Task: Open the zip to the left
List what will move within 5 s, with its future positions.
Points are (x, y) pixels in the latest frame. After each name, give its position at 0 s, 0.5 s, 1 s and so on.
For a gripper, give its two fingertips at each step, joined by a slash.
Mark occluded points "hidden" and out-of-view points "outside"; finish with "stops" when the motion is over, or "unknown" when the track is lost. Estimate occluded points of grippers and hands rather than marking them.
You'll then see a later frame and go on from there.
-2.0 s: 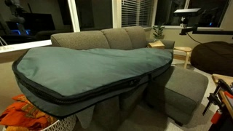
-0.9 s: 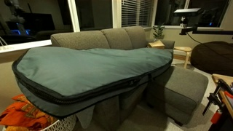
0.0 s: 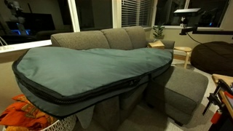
black robot gripper: outside (160, 9)/(156, 15) (162, 18)/(157, 22) (162, 20)/(158, 24) (158, 35)/(154, 36) (154, 42)/(151, 41) (151, 42)/(150, 40) (150, 46)/(149, 44) (148, 50)/(148, 48) stops

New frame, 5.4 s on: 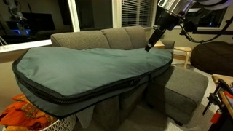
black robot gripper: (147, 51)/(146, 49) (148, 56)/(148, 54) (149, 61)/(149, 59) (148, 62)/(148, 60) (148, 62)/(147, 60) (148, 61)/(147, 59) (143, 57)/(143, 55) (141, 54)/(140, 53) (141, 55)/(140, 53) (140, 55)/(140, 53) (140, 58)/(140, 56)

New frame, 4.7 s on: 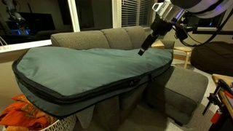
black robot gripper: (140, 55)/(139, 53) (140, 60)/(140, 57) (141, 64)/(140, 61) (141, 67)/(141, 64) (139, 68)/(139, 65) (139, 71)/(139, 68) (139, 74)/(139, 71) (139, 77)/(139, 74) (139, 81)/(139, 78) (140, 83)/(140, 79) (138, 83)/(138, 80)

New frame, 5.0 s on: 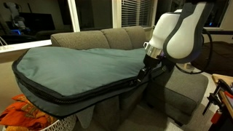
black robot gripper: (138, 83)/(138, 80) (136, 82)/(135, 79) (133, 81)/(132, 78) (131, 80)/(130, 77) (132, 82)/(130, 79) (132, 82)/(131, 79) (132, 83)/(131, 80) (133, 83)/(131, 80) (134, 87)/(132, 83) (134, 87)/(132, 83) (132, 88)/(130, 84)

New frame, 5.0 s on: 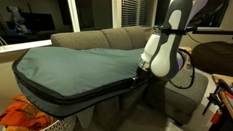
black zipper pull: (132, 83) (131, 84) (131, 84) (131, 84) (130, 86) (130, 86) (130, 87) (129, 87) (129, 88) (127, 88) (125, 89)
black robot gripper: (132, 88)/(130, 84) (131, 87)/(130, 84) (130, 87)/(129, 84) (130, 86)/(130, 85) (130, 87)/(129, 86) (130, 88)/(129, 87) (129, 89)/(129, 87) (129, 89)/(129, 88) (129, 89)/(128, 88) (127, 91)/(126, 90) (124, 92)/(124, 91)

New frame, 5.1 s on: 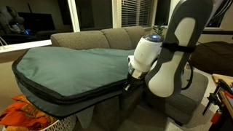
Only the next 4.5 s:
black zipper pull: (125, 89) (123, 90) (120, 91) (118, 92) (117, 92) (117, 93) (116, 93) stops
black robot gripper: (124, 92)/(124, 91) (122, 94)/(122, 93) (120, 95)/(120, 94) (119, 96)/(118, 95) (118, 97)/(117, 96) (117, 98)/(117, 97) (116, 99)/(116, 98) (115, 102)/(114, 100) (115, 103)/(112, 100) (117, 98)/(114, 95)

